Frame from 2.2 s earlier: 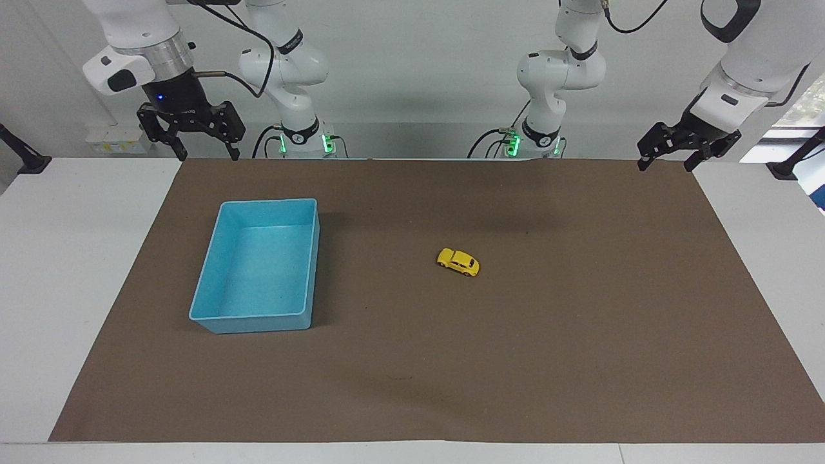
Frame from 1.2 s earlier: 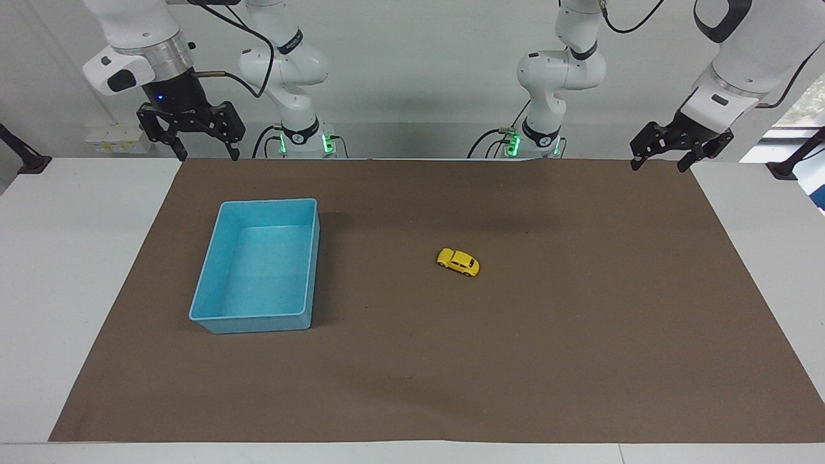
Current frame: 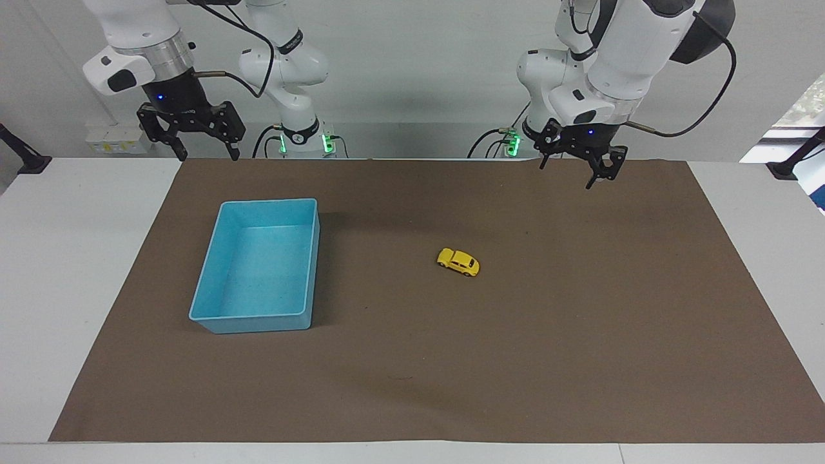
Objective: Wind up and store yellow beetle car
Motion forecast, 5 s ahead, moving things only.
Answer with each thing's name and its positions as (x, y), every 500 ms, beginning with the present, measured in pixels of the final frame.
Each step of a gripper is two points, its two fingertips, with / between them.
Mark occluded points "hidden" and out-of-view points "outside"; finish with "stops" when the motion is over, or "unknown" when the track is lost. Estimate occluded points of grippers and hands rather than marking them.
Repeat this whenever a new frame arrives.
yellow beetle toy car: (458, 262) (458, 262) (458, 262) (458, 262) (458, 262) (458, 261) (459, 260) (465, 260) (481, 263) (503, 266) (499, 266)
robot's left gripper: (545, 168)/(588, 185) (536, 170)/(562, 200) (508, 194)/(522, 226) (493, 223)/(499, 255) (470, 235)/(472, 265) (459, 243)/(459, 271) (461, 254)/(461, 269) (466, 255)/(467, 270) (482, 258)/(484, 272) (505, 261)/(507, 275) (512, 259)/(514, 277)

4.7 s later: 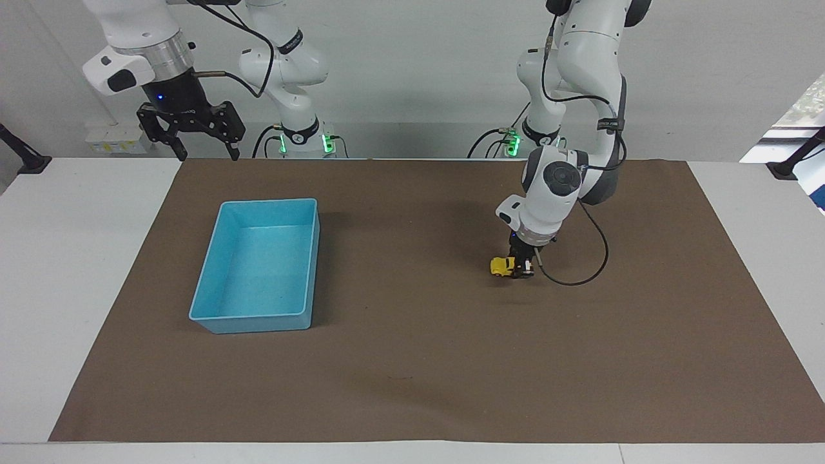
yellow beetle toy car: (512, 267) (488, 265) (381, 257) (350, 250) (347, 249) stops
robot's left gripper: (512, 261)/(514, 276) (522, 253)/(523, 281) (553, 247)/(564, 280) (567, 245)/(600, 273) (593, 248)/(640, 260) (631, 223)/(676, 223) (632, 183)/(677, 182) stops
robot's right gripper: (186, 158)/(235, 158) (186, 158)/(235, 158) (186, 158)/(235, 158) (186, 158)/(235, 158) (186, 158)/(235, 158) (185, 158)/(233, 158) (183, 158)/(232, 158) (193, 164)/(244, 152) (232, 181)/(272, 156) (282, 201)/(309, 172) (313, 228)/(332, 199)

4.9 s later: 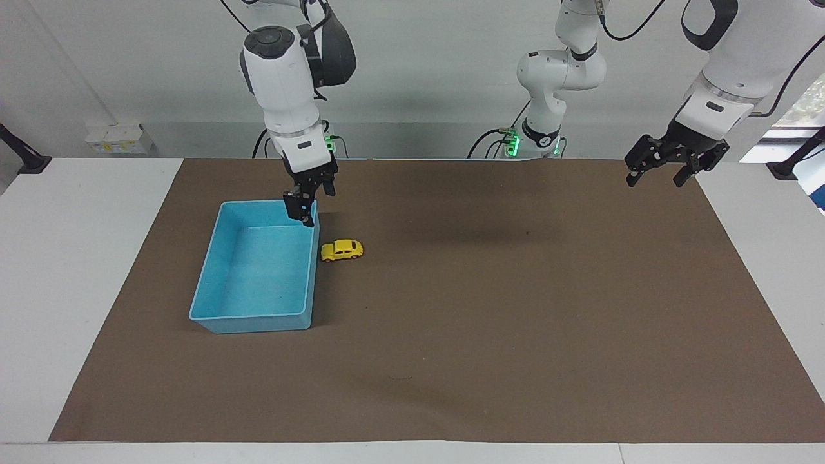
yellow beetle toy car: (342, 250) (342, 250) (342, 250) (342, 250) (342, 250) (342, 250) (342, 250) (346, 250) (358, 259) (341, 252) (297, 245)
robot's right gripper: (310, 225)/(330, 196) (318, 238)/(328, 208) (310, 238)/(317, 207) (325, 253)/(330, 223) (336, 254)/(339, 225) (342, 259)/(344, 231) (342, 259)/(344, 234) (345, 257)/(346, 244) (357, 269)/(358, 255) (348, 259)/(350, 244) (292, 254)/(294, 238)

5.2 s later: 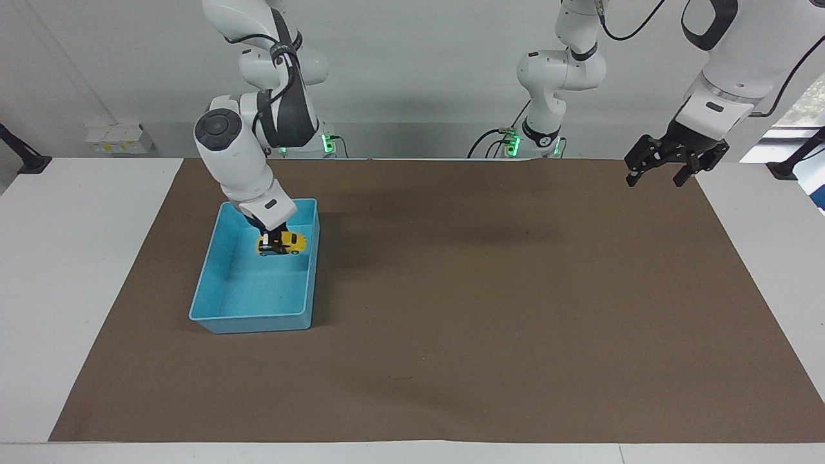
yellow beetle toy car: (281, 244) (269, 240) (268, 251) (269, 258) stops
robot's right gripper: (282, 252)/(285, 236) (271, 248)/(273, 233) (269, 258)/(272, 244) (271, 265)/(273, 251) (269, 271)/(273, 244) (258, 270)/(265, 241) (238, 257)/(256, 226) (217, 233)/(249, 206) (202, 215)/(247, 199) (192, 199)/(240, 194) (189, 193)/(236, 193)

